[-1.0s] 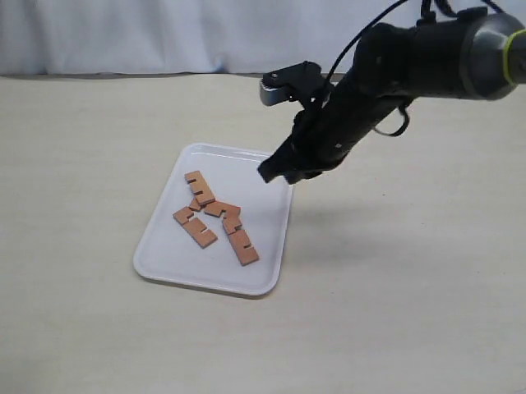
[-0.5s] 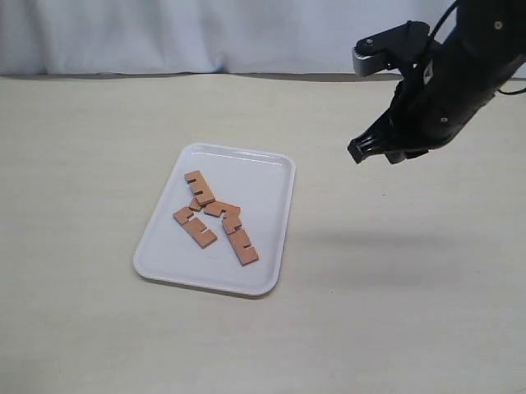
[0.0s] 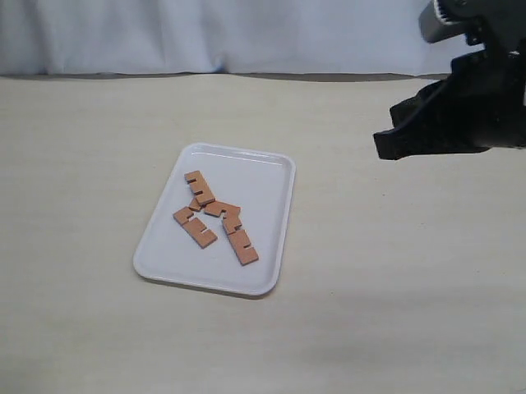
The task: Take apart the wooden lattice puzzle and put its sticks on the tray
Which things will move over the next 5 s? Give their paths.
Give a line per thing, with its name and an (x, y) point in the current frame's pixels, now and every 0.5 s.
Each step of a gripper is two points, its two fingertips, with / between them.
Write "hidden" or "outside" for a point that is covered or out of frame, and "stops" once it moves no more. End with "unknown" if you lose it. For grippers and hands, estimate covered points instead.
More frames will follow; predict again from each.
robot's right gripper: (399, 114)/(403, 113) (416, 105)/(420, 103) (412, 106)/(416, 105) (432, 202)/(435, 200) (514, 256)/(518, 254) outside outside outside outside outside outside

